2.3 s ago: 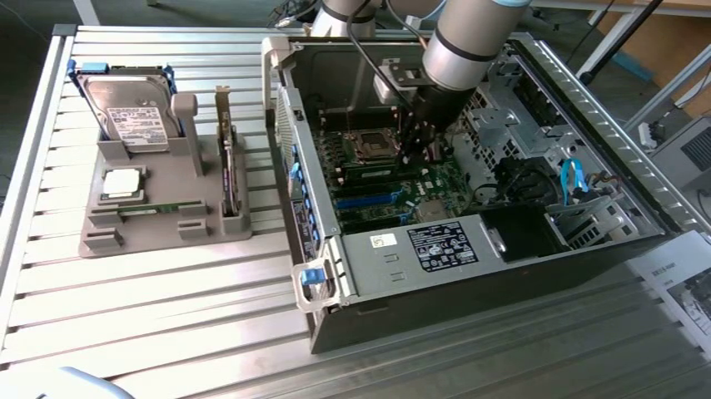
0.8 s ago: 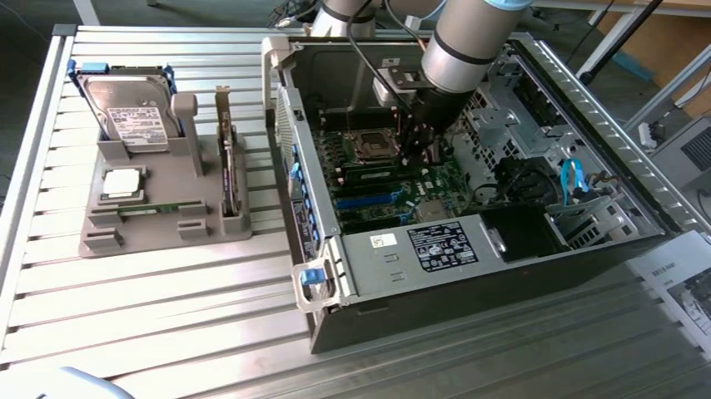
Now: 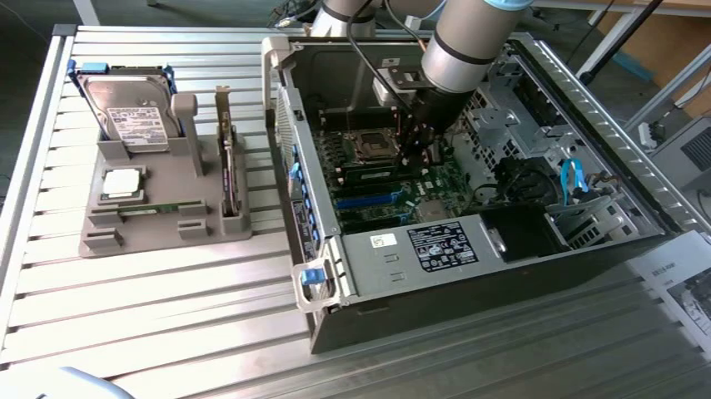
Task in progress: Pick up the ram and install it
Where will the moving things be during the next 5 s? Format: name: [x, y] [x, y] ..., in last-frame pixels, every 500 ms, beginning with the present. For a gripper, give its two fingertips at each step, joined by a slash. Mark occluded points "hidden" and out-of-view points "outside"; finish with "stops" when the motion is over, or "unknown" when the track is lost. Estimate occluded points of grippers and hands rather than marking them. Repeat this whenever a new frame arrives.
gripper: [400, 168]/[401, 169] [399, 165]/[402, 173] [399, 163]/[403, 174] [399, 163]/[403, 174] [399, 163]/[403, 174] [400, 160]/[404, 171] [401, 157]/[406, 168] [403, 153]/[407, 164] [404, 149]/[409, 160] [406, 145]/[411, 156] [408, 140]/[413, 152]

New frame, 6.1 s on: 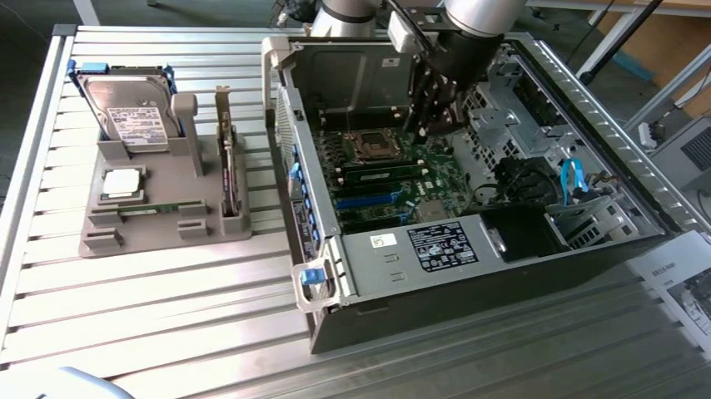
gripper: [411, 131]/[417, 142] [413, 127]/[418, 138] [415, 123]/[420, 135] [416, 119]/[422, 131] [418, 116]/[423, 127] [419, 112]/[425, 124] [419, 111]/[425, 123] [419, 111]/[425, 123] [419, 111]/[425, 122] [421, 114]/[423, 119] [422, 116]/[422, 116]

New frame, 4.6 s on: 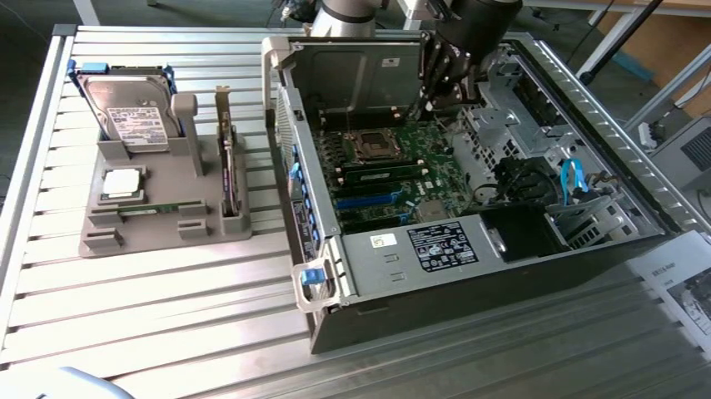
gripper: [422, 116]/[422, 117] [422, 116]/[422, 116] [422, 116]/[422, 116] [424, 116]/[424, 116] [427, 116]/[427, 116] [431, 116]/[431, 116] [436, 115]/[436, 115] [443, 115]/[443, 115] [448, 114]/[448, 115] stops

